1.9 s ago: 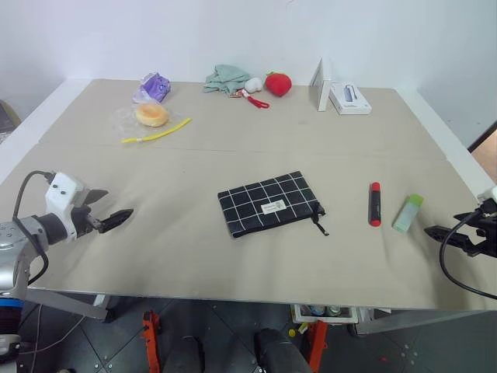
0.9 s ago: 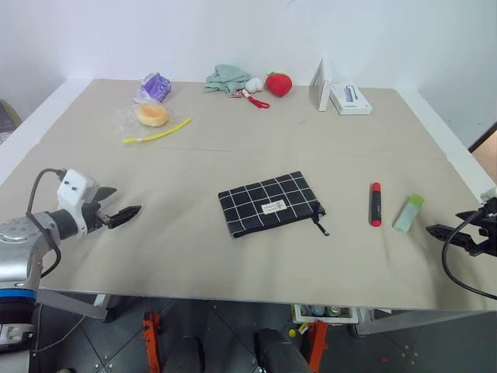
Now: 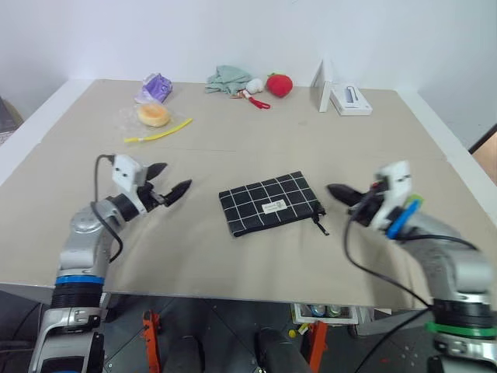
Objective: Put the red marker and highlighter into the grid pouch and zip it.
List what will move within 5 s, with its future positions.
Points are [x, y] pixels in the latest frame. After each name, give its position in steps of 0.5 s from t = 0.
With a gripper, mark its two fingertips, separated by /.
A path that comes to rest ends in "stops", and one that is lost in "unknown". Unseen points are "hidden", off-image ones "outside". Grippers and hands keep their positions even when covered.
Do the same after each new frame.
black grid pouch: [270, 204] [275, 205] [275, 207] [276, 207] [275, 203] [276, 201] [279, 199] [280, 198] [279, 200] [278, 203] [278, 204]
red and black marker: [375, 204] [379, 207] [377, 208] [378, 210] [379, 211] [381, 212] [385, 213] stops
green highlighter: [408, 213] [411, 216] [410, 218] [411, 220] [412, 221] [414, 222] [418, 224] stops
left gripper: [167, 164]/[192, 180] [209, 183]/[219, 214] [242, 199]/[237, 230] [264, 196]/[256, 222] [269, 206]/[266, 216] [269, 208]/[268, 214] [271, 207]/[269, 213] stops
right gripper: [326, 187]/[332, 185] [303, 209]/[307, 196] [293, 219]/[297, 203] [293, 221]/[297, 205] [292, 221]/[297, 206] [298, 223]/[307, 205] [308, 223]/[323, 205] [314, 220]/[329, 205] [308, 218]/[314, 210] [271, 219]/[274, 215] [274, 225]/[279, 219]

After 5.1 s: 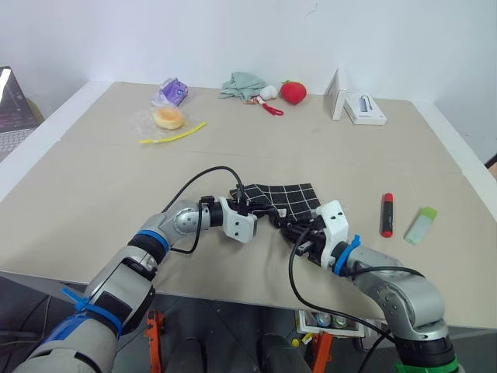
black grid pouch: [279, 204] [283, 200] [283, 200] [283, 199] [284, 200] [290, 205] [296, 210] [299, 213] [311, 207] stops
red and black marker: [388, 215] [388, 215] [388, 216] [371, 196] [352, 220] hidden hidden hidden hidden hidden hidden
left gripper: [273, 207]/[272, 212] [273, 207]/[272, 212] [274, 207]/[273, 212] [273, 206]/[272, 211] [275, 207]/[273, 213] [282, 215]/[280, 219] [290, 223]/[287, 225] [294, 228]/[291, 229] [299, 215]/[297, 218] stops
right gripper: [277, 226]/[283, 220] [360, 194]/[394, 191] [363, 218]/[394, 215] [369, 206]/[378, 203] [365, 234]/[372, 224] [345, 232]/[351, 223] [326, 231]/[330, 221] [309, 232]/[312, 221] [342, 212]/[349, 166] [413, 201]/[445, 207] [405, 211]/[437, 215]

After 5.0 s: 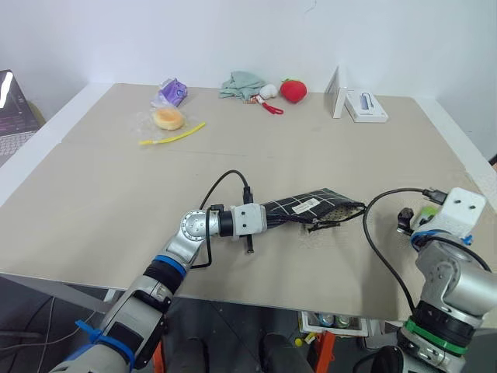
black grid pouch: [310, 207] [311, 205] [311, 205] [309, 205] [310, 205] [313, 205] [322, 212] [325, 207] [326, 212] stops
green highlighter: [421, 225] [412, 215] [353, 190] [375, 216] [381, 221] [367, 211] [330, 215] hidden hidden hidden hidden
left gripper: [297, 217]/[295, 219] [299, 214]/[297, 216] [299, 214]/[297, 217] [298, 214]/[296, 217] [298, 214]/[296, 216] [301, 213]/[299, 215] [308, 217]/[306, 219] stops
right gripper: [405, 211]/[437, 215] [403, 218]/[419, 219] [359, 208]/[370, 192] [384, 230]/[391, 213] [392, 236]/[398, 217] [378, 225]/[384, 207] [328, 228]/[332, 211] [340, 224]/[351, 184] [335, 249]/[341, 207] [343, 229]/[345, 223] [387, 214]/[388, 209]

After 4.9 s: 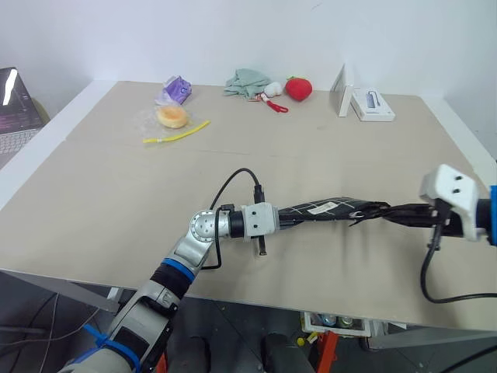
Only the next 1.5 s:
black grid pouch: [328, 211] [328, 211] [314, 220] [308, 224]
left gripper: [312, 217]/[310, 219] [312, 217]/[310, 219] [284, 213]/[294, 244] [266, 206]/[274, 246]
right gripper: [381, 215]/[382, 210] [413, 211]/[413, 206] [389, 200]/[405, 179] [381, 194]/[407, 168]

